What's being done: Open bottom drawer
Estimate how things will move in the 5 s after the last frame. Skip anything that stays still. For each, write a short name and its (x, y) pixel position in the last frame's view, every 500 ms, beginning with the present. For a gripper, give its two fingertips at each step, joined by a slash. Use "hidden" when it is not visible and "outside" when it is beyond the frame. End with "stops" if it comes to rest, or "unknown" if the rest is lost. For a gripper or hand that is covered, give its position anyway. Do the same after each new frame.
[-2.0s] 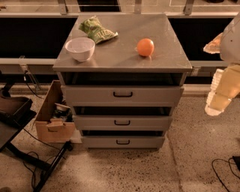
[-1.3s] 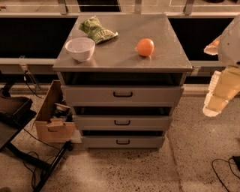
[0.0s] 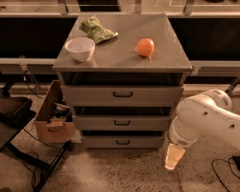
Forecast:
robot gripper: (170, 168)/(171, 123) (167, 169)/(169, 125) (154, 174)/(156, 135) (148, 173)/(152, 137) (145, 173)/(149, 139) (144, 168)/(147, 135) (145, 164)/(146, 131) (144, 161)/(144, 130) (144, 159)/(141, 128) (143, 158)/(141, 132) (143, 155)/(142, 138)

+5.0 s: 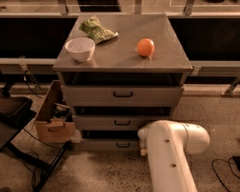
gray drawer with black handle: (123, 141) (123, 143) (123, 145) (123, 144) (123, 144) (123, 144) (123, 145) (122, 147) stops
robot gripper: (143, 155)/(142, 138) (145, 151)/(144, 145) (145, 153)/(145, 147) (145, 155)/(144, 145) (144, 161)/(143, 140) (143, 165)/(142, 139) (142, 166)/(143, 147) (144, 181)/(145, 164) (144, 190)/(144, 161) (142, 186)/(142, 155) (140, 180)/(140, 149)

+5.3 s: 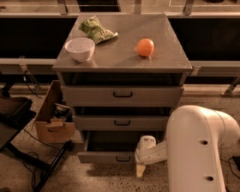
gray drawer with black handle: (123, 148) (123, 148) (123, 148) (123, 149) (123, 150) (123, 152) (124, 155) stops
robot gripper: (139, 177)/(139, 145) (141, 170)/(138, 140) (142, 168)/(141, 140) (143, 167)/(142, 146) (144, 166)/(144, 152) (146, 169)/(145, 160) (148, 174)/(147, 165) (149, 174)/(148, 166) (149, 175)/(148, 166) stops

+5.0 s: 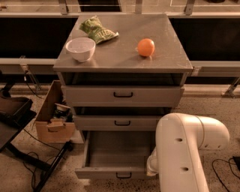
robot gripper: (150, 175)/(150, 168) (150, 175)/(150, 168) (150, 177)/(150, 166) (151, 181)/(150, 165) (151, 185)/(151, 162) (152, 190)/(152, 159) (153, 190)/(153, 174) (154, 190)/(154, 177) (154, 188)/(154, 178) stops

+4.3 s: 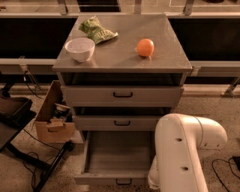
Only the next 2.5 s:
robot gripper: (153, 188)/(153, 178) (153, 188)/(153, 178) (153, 190)/(153, 175) (155, 190)/(154, 171) (165, 190)/(162, 168) (173, 190)/(170, 166)

